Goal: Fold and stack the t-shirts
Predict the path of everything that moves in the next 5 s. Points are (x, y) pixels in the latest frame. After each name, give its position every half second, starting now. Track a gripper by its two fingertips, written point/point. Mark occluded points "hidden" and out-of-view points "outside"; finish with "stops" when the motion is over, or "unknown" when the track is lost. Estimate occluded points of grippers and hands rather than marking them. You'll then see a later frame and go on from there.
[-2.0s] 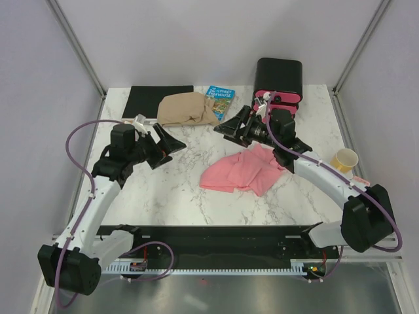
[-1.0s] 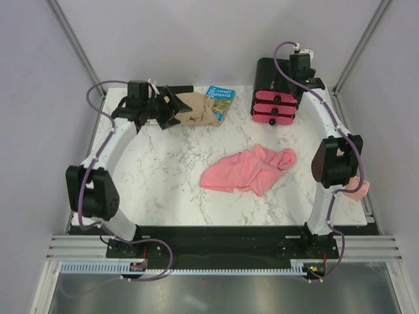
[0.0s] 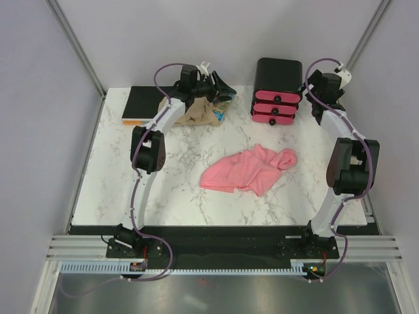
black and pink drawer unit: (277, 90) (276, 90) (269, 90) (265, 90) (264, 90) (263, 90) (262, 90) (261, 90) (259, 92) (261, 98) (263, 100)
robot's left gripper: (231, 97)/(235, 92) (234, 95)/(236, 90) (242, 101)/(244, 96) (236, 105)/(239, 100) (226, 82)/(230, 75) (230, 105)/(233, 98) (231, 103)/(234, 97) (232, 105)/(235, 99) (231, 110)/(234, 105) (240, 128)/(245, 124) (215, 108)/(222, 104)
robot's right gripper: (304, 86)/(320, 98) (304, 87)/(316, 101) (286, 106)/(297, 119) (283, 106)/(294, 118) (287, 92)/(299, 104) (278, 103)/(289, 114) (277, 99)/(288, 111) (276, 100)/(286, 112) (269, 107)/(282, 117) (253, 126)/(271, 130) (252, 107)/(270, 107)

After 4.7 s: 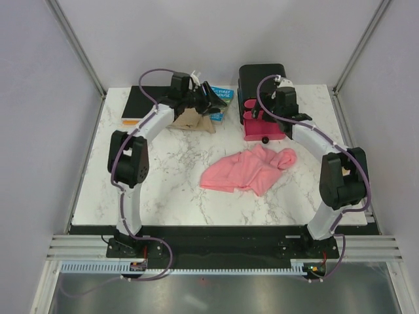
black and pink drawer unit: (263, 100) (263, 100) (264, 99) (264, 98) (263, 92) (263, 92) (264, 92) (264, 92) (264, 92) (271, 92) (281, 91)
robot's left gripper: (221, 111)/(227, 106) (211, 121)/(218, 116) (206, 129)/(213, 125) (205, 131)/(212, 127) (205, 131)/(213, 127) (198, 127)/(198, 127) (195, 134)/(195, 134) (193, 137)/(193, 137) (192, 139)/(192, 139) stops
robot's right gripper: (253, 111)/(271, 114) (257, 129)/(266, 130) (266, 147)/(266, 147) (262, 140)/(262, 140) (253, 129)/(254, 129) (226, 98)/(226, 98) (218, 99)/(218, 99) (214, 88)/(214, 88) (229, 95)/(229, 95) (238, 94)/(238, 94) (255, 91)/(255, 91)

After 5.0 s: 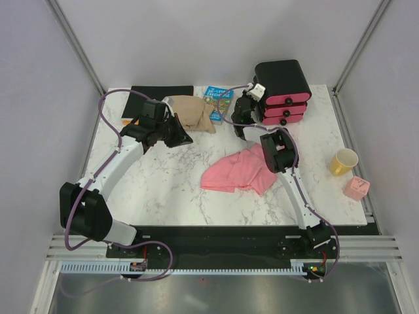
pink t-shirt: (248, 171) (248, 171) (248, 171) (248, 171) (248, 171) (248, 171) (248, 171) (248, 171) (248, 171) (248, 170) (245, 162)
black and pink drawer unit: (282, 91) (290, 91) (298, 91) (304, 92) stops
robot's left gripper: (192, 141)/(192, 141) (192, 141)/(192, 141) (191, 143)/(191, 143) (186, 142)/(192, 139) (185, 136)/(191, 132) (185, 151)/(190, 148) (185, 155)/(190, 152) (184, 157)/(190, 154) (185, 156)/(191, 153) (187, 156)/(192, 153) (190, 154)/(196, 151)
robot's right gripper: (256, 91)/(256, 91) (266, 91)/(266, 91) (271, 91)/(271, 91) (266, 85)/(276, 89) (246, 101)/(259, 101) (232, 160)/(244, 159) (226, 177)/(239, 175) (223, 175)/(236, 172) (231, 178)/(235, 178) (233, 170)/(233, 170) (241, 117)/(241, 117)

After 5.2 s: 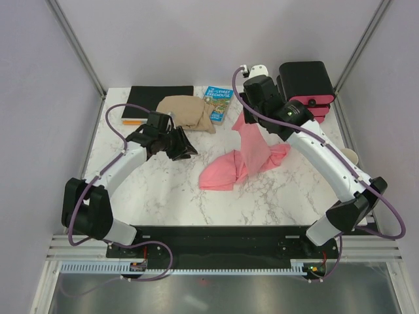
pink t-shirt: (244, 158) (245, 144) (240, 140) (235, 143) (238, 145) (242, 144) (243, 146) (242, 147) (239, 150) (237, 152) (236, 137)
robot's left gripper: (191, 156)/(197, 152) (194, 150)/(200, 147) (199, 161)/(207, 158) (206, 167)/(215, 165) (220, 168)/(230, 169) (226, 174)/(236, 175) (228, 176)/(237, 179) (231, 177)/(231, 177) (224, 169)/(224, 169) (201, 146)/(201, 146) (157, 129)/(157, 129)
robot's right gripper: (249, 111)/(249, 111) (268, 87)/(268, 87) (239, 87)/(239, 87) (229, 86)/(229, 86) (243, 96)/(243, 96) (257, 92)/(257, 92) (266, 98)/(266, 98) (267, 102)/(267, 102) (269, 108)/(269, 108) (275, 111)/(275, 111) (306, 100)/(306, 100)

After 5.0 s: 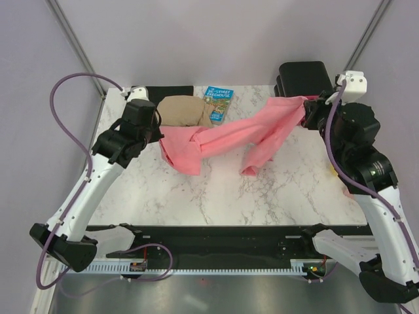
pink t-shirt: (236, 136) (240, 146) (237, 142) (230, 122) (224, 135) (215, 153) (227, 127) (241, 88) (236, 135) (234, 166) (236, 174)
robot's left gripper: (156, 129)/(156, 129) (144, 134)/(144, 134) (136, 137)/(136, 137) (122, 112)/(122, 112) (138, 141)/(138, 141) (142, 150)/(142, 150) (140, 100)/(140, 100) (137, 81)/(137, 81) (145, 122)/(145, 122) (154, 165)/(154, 165) (150, 173)/(152, 172)
robot's right gripper: (307, 100)/(307, 100) (313, 93)/(313, 93) (293, 91)/(293, 91) (301, 59)/(301, 59) (280, 108)/(280, 108) (282, 133)/(282, 133) (280, 83)/(280, 83) (314, 17)/(314, 17) (299, 81)/(299, 81) (279, 155)/(279, 155) (275, 169)/(281, 171)

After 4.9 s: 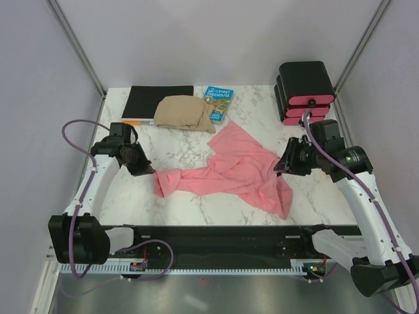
pink t-shirt: (236, 174) (236, 175) (236, 175) (236, 175) (236, 175) (236, 175) (236, 175) (236, 174) (237, 174) (241, 170) (252, 156)
robot's left gripper: (153, 171)/(153, 171) (142, 164)/(146, 161) (141, 158)/(145, 156) (142, 159)/(146, 157) (143, 160)/(147, 158) (144, 160)/(147, 158) (144, 163)/(147, 161) (144, 165)/(147, 162) (151, 164)/(157, 160) (156, 164)/(163, 160) (183, 177)/(194, 174)
robot's right gripper: (274, 168)/(279, 169) (263, 147)/(272, 148) (234, 114)/(246, 113) (229, 126)/(240, 125) (227, 125)/(239, 124) (228, 124)/(237, 124) (224, 126)/(233, 125) (230, 125)/(230, 125) (248, 134)/(248, 134) (260, 108)/(260, 108) (278, 77)/(278, 77)

